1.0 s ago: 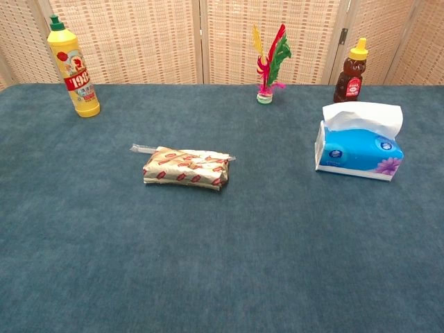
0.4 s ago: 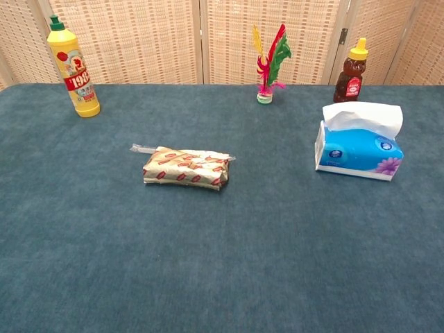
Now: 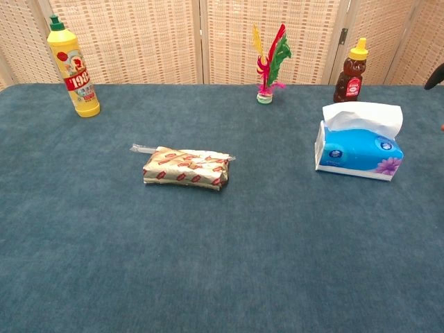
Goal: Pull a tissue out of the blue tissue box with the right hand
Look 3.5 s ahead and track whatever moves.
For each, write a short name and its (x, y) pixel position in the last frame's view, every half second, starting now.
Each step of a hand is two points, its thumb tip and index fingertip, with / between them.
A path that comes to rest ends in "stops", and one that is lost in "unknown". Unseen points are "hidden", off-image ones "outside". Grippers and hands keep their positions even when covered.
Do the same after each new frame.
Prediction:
white tissue: (363, 119) (362, 119) (365, 119) (360, 99) (360, 62) (407, 140) (412, 194) (418, 247)
right hand: (442, 128)/(426, 87) (382, 126)/(374, 96) (375, 133)/(378, 117) (375, 96)/(380, 89) (386, 22)/(393, 17) outside outside outside

